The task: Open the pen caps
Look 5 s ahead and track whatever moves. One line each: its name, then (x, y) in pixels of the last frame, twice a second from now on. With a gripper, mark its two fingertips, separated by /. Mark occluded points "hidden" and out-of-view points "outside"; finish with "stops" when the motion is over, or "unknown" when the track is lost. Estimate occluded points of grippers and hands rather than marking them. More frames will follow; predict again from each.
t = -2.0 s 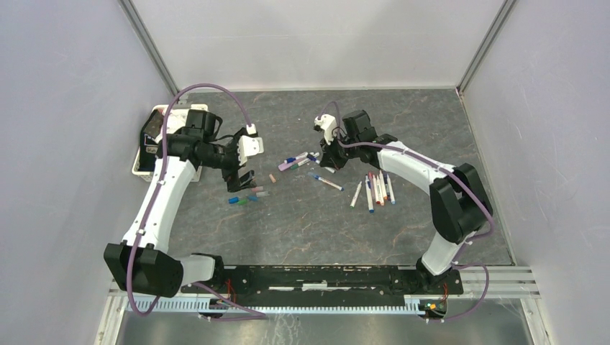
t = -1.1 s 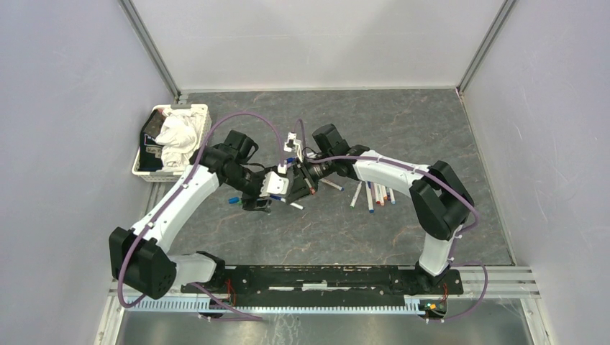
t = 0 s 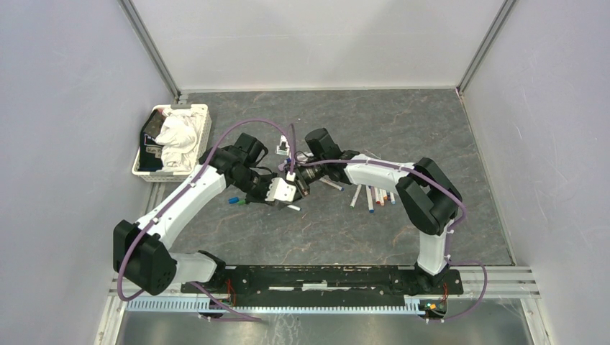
white marker with blue tip: (287, 205) (306, 211) (333, 190) (348, 182) (345, 186) (347, 188) (349, 189) (352, 191) stops
robot's left gripper: (275, 202)/(274, 203) (265, 194)/(265, 195) (249, 184)/(249, 186) (250, 184)/(251, 189) (252, 166)/(255, 180) (252, 152)/(255, 167) (247, 137)/(255, 162) (244, 131)/(255, 157) (244, 136)/(255, 162) stops
robot's right gripper: (279, 206)/(279, 205) (293, 211)/(293, 211) (324, 188)/(324, 188) (344, 177)/(344, 177) (344, 180)/(348, 180) (352, 185)/(355, 184) (340, 171)/(351, 168) (310, 163)/(318, 154) (307, 164)/(312, 154) (308, 165)/(311, 159) (311, 160)/(316, 151)

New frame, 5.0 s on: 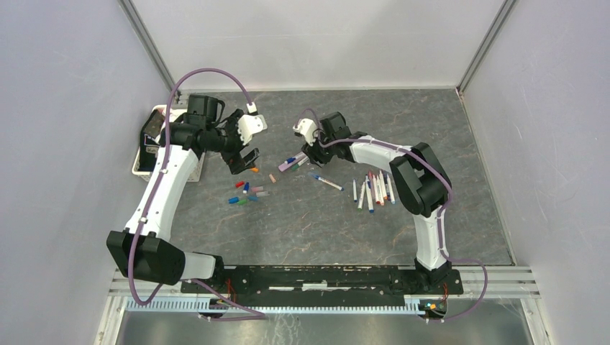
white marker with green tip: (305, 160) (304, 161) (307, 163) (308, 164) (308, 167) (301, 179) (293, 192) stops
green marker cap: (294, 167) (293, 165) (294, 164) (296, 161) (297, 163) (289, 174) (278, 187) hidden hidden hidden hidden
white marker with blue tip: (298, 157) (297, 156) (298, 148) stops
blue marker cap: (290, 160) (288, 157) (289, 143) stops
robot's left gripper: (245, 139)/(255, 164) (244, 141)/(254, 166) (243, 142)/(253, 167) (243, 144)/(252, 169) (249, 150)/(255, 176) (261, 158)/(261, 185) (276, 180)/(272, 198) (278, 193)/(277, 195) stops
robot's right gripper: (311, 161)/(316, 152) (306, 160)/(310, 151) (312, 164)/(315, 158) (317, 166)/(318, 164) (326, 175)/(327, 173) (311, 180)/(311, 179) (299, 197)/(299, 196) (297, 197)/(298, 196) (288, 202)/(288, 200) (284, 199)/(285, 197) (282, 197)/(283, 197)

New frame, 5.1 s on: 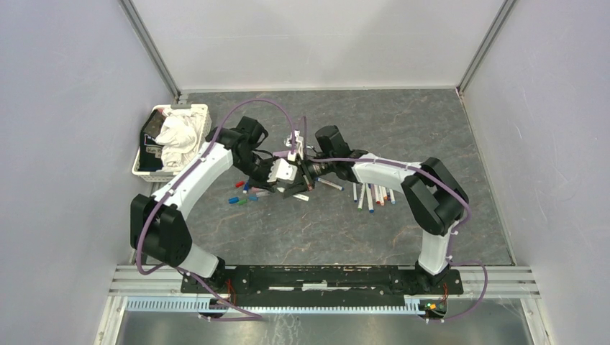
white marker with green tip: (295, 195) (324, 194) (350, 185) (360, 184) stops
white marker with blue tip: (298, 145) (298, 145) (298, 145) (298, 145) (298, 145) (298, 145) (298, 145) (298, 145) (302, 144) (302, 154) (292, 191)
blue marker cap: (289, 143) (289, 143) (289, 143) (289, 143) (289, 143) (289, 143) (289, 143) (289, 143) (294, 138) (294, 148) (283, 184)
robot's left gripper: (274, 187)/(273, 189) (250, 173)/(250, 175) (257, 181)/(257, 182) (257, 177)/(259, 186) (253, 134)/(260, 158) (241, 119)/(257, 143) (247, 132)/(261, 154) (248, 138)/(261, 159) (250, 146)/(261, 168) (255, 159)/(260, 184) (274, 173)/(270, 200)
robot's right gripper: (285, 194)/(285, 194) (320, 189)/(321, 189) (359, 174)/(360, 174) (357, 179)/(358, 178) (355, 177)/(362, 176) (316, 129)/(327, 124) (298, 147)/(306, 139) (300, 146)/(306, 140) (307, 148)/(307, 148) (303, 155)/(303, 155) (292, 195)/(292, 195)

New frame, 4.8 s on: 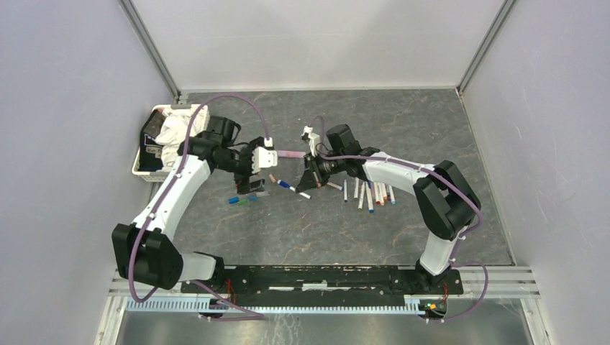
white marker with blue tip: (294, 189) (289, 195) (286, 197) (293, 200) (318, 195) (349, 186) stops
blue marker cap: (283, 184) hidden hidden hidden hidden hidden (258, 180) (258, 180) (258, 179) (258, 179) hidden
blue pen with clear cap: (326, 182) (326, 182) (326, 182) (326, 182) (326, 182) (326, 182) (326, 182) (326, 182) (325, 183) (323, 184) (305, 188)
robot's left gripper: (264, 162)/(264, 189) (275, 181)/(272, 200) (273, 194)/(272, 198) (271, 194)/(270, 198) (253, 175)/(252, 179) (257, 183)/(258, 187) (255, 167)/(259, 186) (240, 127)/(254, 150) (224, 121)/(244, 140) (221, 122)/(241, 141) (264, 174)/(265, 200)
robot's right gripper: (297, 190)/(297, 190) (285, 196)/(285, 196) (282, 198)/(283, 197) (282, 201)/(282, 201) (315, 202)/(315, 202) (346, 183)/(346, 183) (350, 184)/(352, 183) (348, 180)/(355, 179) (322, 181)/(330, 174) (325, 182)/(325, 181) (304, 187)/(304, 187)

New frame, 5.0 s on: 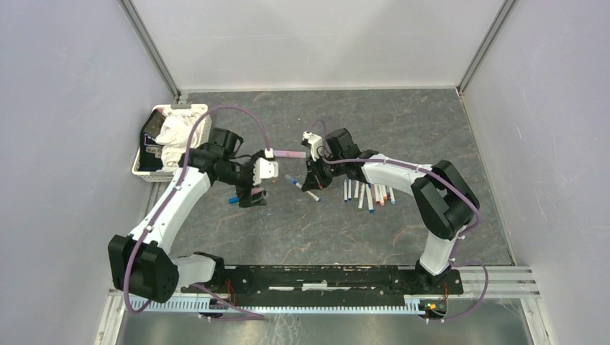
blue pen with clear cap: (303, 189) (296, 201) (292, 211) (294, 210) (294, 210) (295, 210) (295, 209) (294, 208) (303, 197) (309, 210) (310, 220)
robot's left gripper: (266, 177)/(266, 202) (278, 188)/(273, 210) (276, 206)/(276, 208) (277, 209)/(277, 210) (281, 207)/(280, 208) (281, 208)/(281, 209) (280, 207)/(280, 208) (278, 206)/(278, 207) (287, 193)/(287, 194) (281, 193)/(277, 203) (278, 193)/(270, 216)
robot's right gripper: (303, 188)/(303, 188) (290, 208)/(290, 208) (287, 208)/(287, 208) (295, 217)/(307, 210) (317, 215)/(335, 203) (287, 207)/(298, 195) (281, 213)/(283, 209) (280, 212)/(280, 212) (295, 201)/(296, 200) (299, 212)/(299, 211) (301, 221)/(301, 221)

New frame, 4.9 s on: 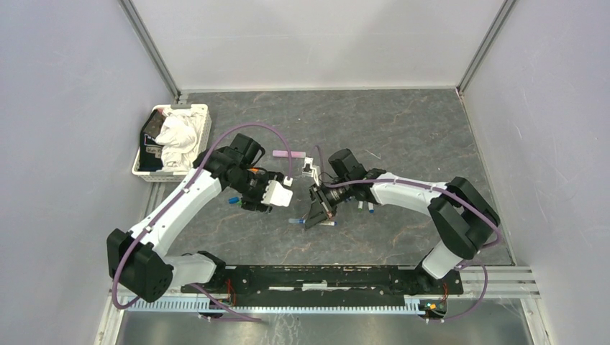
blue pen with clear cap: (313, 222) (303, 213) (294, 205) (292, 205) (284, 199) hidden (283, 203) (281, 199) (280, 203) (277, 200) hidden
robot's left gripper: (275, 191)/(268, 210) (284, 198)/(276, 220) (282, 205)/(281, 208) (280, 204)/(280, 205) (271, 200)/(271, 201) (284, 194)/(284, 195) (270, 198)/(269, 199) (267, 196)/(267, 197) (266, 202)/(266, 203) (266, 201)/(265, 202) (257, 193)/(257, 194)
robot's right gripper: (305, 226)/(306, 226) (291, 212)/(291, 212) (282, 209)/(282, 209) (278, 213)/(279, 212) (270, 207)/(270, 207) (290, 203)/(291, 202) (275, 209)/(277, 207) (266, 200)/(267, 200) (264, 209)/(265, 209) stops

